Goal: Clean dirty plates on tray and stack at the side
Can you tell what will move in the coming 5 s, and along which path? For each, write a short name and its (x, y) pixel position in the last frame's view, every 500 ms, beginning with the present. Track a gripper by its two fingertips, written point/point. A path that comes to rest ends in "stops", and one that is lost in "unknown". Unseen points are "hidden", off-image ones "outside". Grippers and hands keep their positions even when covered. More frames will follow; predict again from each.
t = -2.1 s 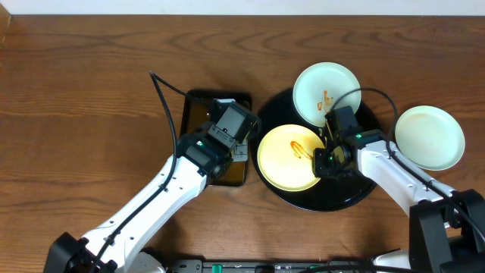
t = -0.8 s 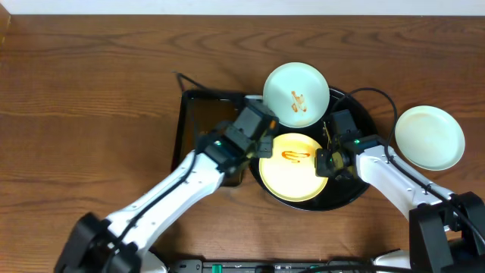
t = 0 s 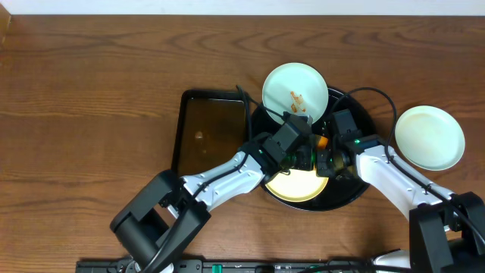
yellow plate: (293, 167) (293, 167) (293, 167) (293, 167) (293, 167) (290, 167) (283, 167) (289, 163) (315, 152) (337, 143) (342, 142)
orange and green sponge: (315, 149) (311, 157) (301, 159) (282, 149) (257, 141) (236, 144) (233, 144) (232, 145) hidden hidden hidden
robot's left gripper: (311, 151)/(313, 151) (311, 157)/(312, 157) (297, 159)/(299, 159) (275, 150)/(276, 150) (254, 136)/(256, 136) (227, 137)/(228, 137) (226, 138)/(227, 138) (223, 138)/(224, 138) (208, 135)/(209, 135) stops
robot's right gripper: (327, 167)/(327, 167) (326, 167)/(326, 167) (327, 167)/(327, 167) (327, 167)/(327, 167) (327, 168)/(327, 168) (321, 172)/(321, 172) (305, 172)/(305, 172) (319, 171)/(319, 171) (356, 150)/(356, 150) (375, 140)/(375, 140) (375, 133)/(375, 133)

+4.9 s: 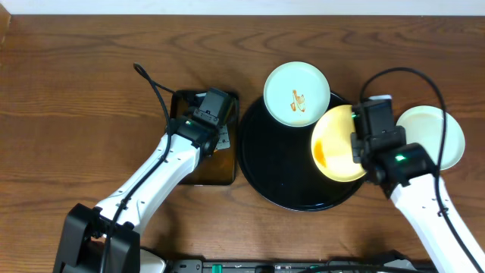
yellow plate: (344, 143) (333, 134) (330, 130) (350, 125) (393, 122) (424, 128) (430, 138) stops
robot's right gripper: (379, 136)/(379, 136) (358, 125)/(358, 125) (356, 120)/(356, 120) (379, 118)/(379, 118) (439, 128)/(439, 128) (463, 145)/(464, 146) (423, 121)/(435, 130) (373, 80)/(395, 80) (334, 69)/(351, 64) (323, 76)/(335, 73) (321, 80)/(328, 78)

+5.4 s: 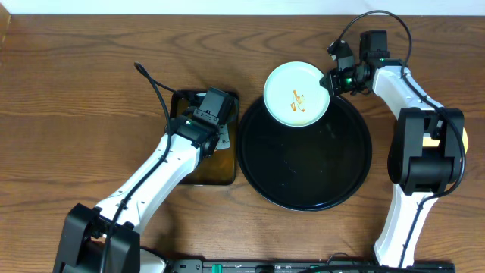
pale green plate: (297, 94) (295, 107) (291, 130) (285, 143) (285, 143) (284, 143) (284, 143) (281, 141) (293, 141) (318, 149) (330, 156)
orange and green sponge: hidden hidden hidden (258, 129) (263, 134) (267, 140) hidden hidden hidden hidden hidden
robot's left gripper: (206, 134)/(207, 134) (206, 134)/(207, 134) (224, 125)/(225, 125) (272, 130)/(274, 130) (298, 153)/(300, 153) (263, 140)/(265, 140) (241, 120)/(242, 120) (215, 129)/(216, 129) stops
robot's right gripper: (322, 82)/(323, 82) (324, 96)/(324, 96) (317, 131)/(317, 131) (314, 139)/(314, 139) (314, 139)/(314, 139) (313, 141)/(313, 141) (313, 140)/(313, 140) (313, 136)/(313, 136) (322, 127)/(322, 127) (357, 145)/(357, 145) (361, 146)/(361, 146)

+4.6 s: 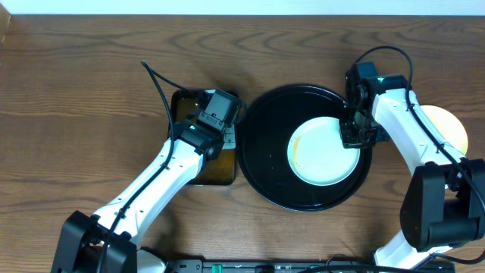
pale green plate: (324, 151) (332, 158) (340, 164) (344, 166) (343, 162) (343, 162) (343, 162) (337, 160) (336, 159) (349, 132) (354, 129)
robot's right gripper: (358, 146)/(358, 146) (365, 141)/(365, 141) (377, 138)/(377, 138) (379, 150)/(379, 150) (377, 151)/(385, 151) (368, 153)/(385, 156) (370, 164)/(385, 171) (364, 171)/(372, 175) (367, 173)/(367, 173) (385, 141)/(385, 141) (392, 125)/(392, 125)

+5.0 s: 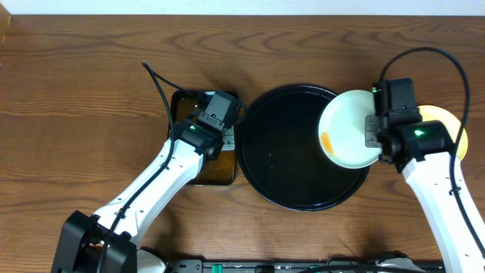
pale green plate: (354, 129) (343, 134) (347, 131) (351, 128) (360, 124) (386, 128) (411, 133) (431, 136) stops
round black tray: (305, 148) (305, 148) (305, 148) (305, 148) (305, 148) (305, 148) (305, 148) (306, 148) (312, 148) (319, 148) (319, 148)
rectangular black water pan: (202, 138) (202, 138) (202, 138) (202, 138) (202, 138) (202, 138) (202, 138) (203, 138) (210, 139) (217, 140) (217, 140)
robot's left gripper: (211, 131)/(213, 131) (211, 131)/(213, 131) (211, 131)/(213, 131) (211, 131)/(213, 131) (211, 130)/(213, 131) (205, 135)/(207, 135) (210, 139)/(212, 139) (226, 139)/(228, 139) (243, 141)/(245, 141) (224, 143)/(225, 143) (230, 143)/(231, 143)
robot's right gripper: (392, 125)/(392, 125) (373, 115)/(373, 115) (378, 113)/(378, 113) (380, 110)/(380, 110) (400, 108)/(400, 108) (466, 127)/(466, 127) (481, 134)/outside (420, 134)/(433, 145) (403, 135)/(417, 144) stops

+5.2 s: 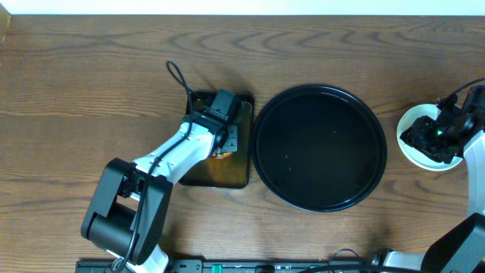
robot's left gripper: (217, 140)/(219, 140) (203, 120)/(224, 121) (175, 146)/(203, 146) (153, 160)/(184, 158) (144, 166)/(176, 163) stops
robot's right gripper: (402, 136)/(416, 145) (374, 126)/(392, 131) (344, 138)/(380, 141) (349, 142)/(391, 140) (358, 168)/(402, 168) (357, 177)/(401, 177) (363, 155)/(409, 154) (358, 150)/(402, 147) (349, 157)/(390, 154) stops

